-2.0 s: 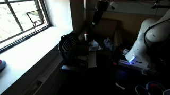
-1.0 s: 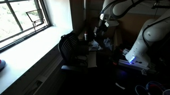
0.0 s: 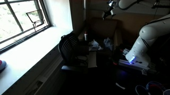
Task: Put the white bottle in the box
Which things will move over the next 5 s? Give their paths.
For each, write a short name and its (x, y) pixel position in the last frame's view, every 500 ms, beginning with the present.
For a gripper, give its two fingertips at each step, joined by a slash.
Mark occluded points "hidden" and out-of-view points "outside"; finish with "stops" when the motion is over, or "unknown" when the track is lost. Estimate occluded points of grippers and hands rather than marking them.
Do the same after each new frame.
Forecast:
robot gripper: (103, 20)/(111, 18) (103, 21)/(110, 20) (109, 23)/(114, 22) (110, 22)/(114, 22) (105, 19)/(107, 20) (97, 27)/(100, 27) (94, 28)/(98, 27) (86, 34)/(89, 35) (86, 35)/(89, 35) stops

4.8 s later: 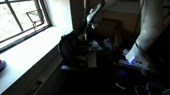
white bottle with red cap: (86, 36) (86, 36) (86, 36) (86, 36) (86, 36) (86, 36) (86, 36) (84, 34) (83, 36) (85, 40) (84, 43)
robot gripper: (85, 34)/(88, 34) (85, 34)/(88, 35) (85, 34)/(88, 34) (84, 34)/(88, 34) (85, 34)/(87, 34) (85, 34)/(87, 34) (85, 33)/(87, 33) (83, 32)/(85, 32) (81, 33)/(83, 32) (82, 37)/(84, 36) (81, 39)/(83, 39)

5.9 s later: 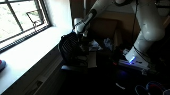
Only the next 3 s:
white bottle with red cap: (82, 47) (84, 51) (86, 54) (86, 54) (88, 55) (89, 56) (91, 57)
open cardboard box: (85, 57) (85, 57) (85, 57) (85, 57) (86, 58) (88, 58) (90, 59)
robot gripper: (79, 44)/(81, 44) (82, 48)/(83, 47) (84, 51)/(86, 50) (84, 52)/(86, 51) (85, 53)/(87, 52) (87, 54)/(89, 53) (88, 54)/(90, 54)

